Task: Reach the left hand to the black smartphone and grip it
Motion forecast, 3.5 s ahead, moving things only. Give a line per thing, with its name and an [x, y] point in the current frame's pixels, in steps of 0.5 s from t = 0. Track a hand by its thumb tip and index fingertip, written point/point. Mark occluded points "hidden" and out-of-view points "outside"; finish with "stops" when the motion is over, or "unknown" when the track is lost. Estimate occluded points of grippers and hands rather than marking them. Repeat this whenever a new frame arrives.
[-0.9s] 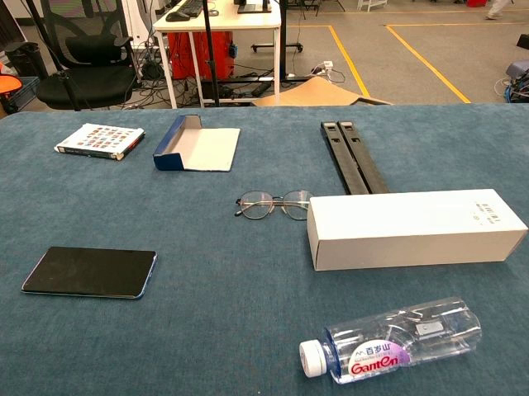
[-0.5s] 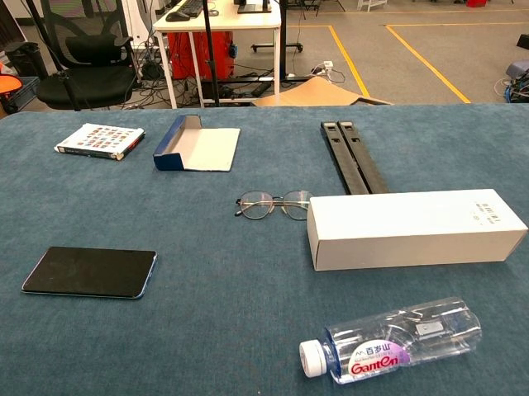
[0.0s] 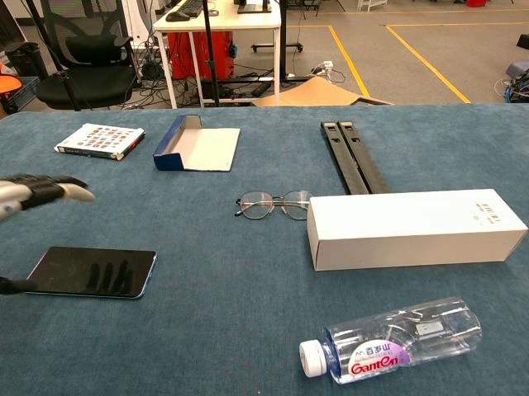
smartphone with black screen and teal back: [91, 272] [91, 271] [92, 271] [92, 271] [81, 272] [80, 255] [92, 263] [92, 263]
left robot hand: [35, 285]/[93, 198] [88, 299]/[137, 224] [95, 299]/[141, 229] [98, 297]/[137, 242] [80, 281]/[123, 257] [91, 240]/[131, 225] [79, 224]/[109, 172] outside

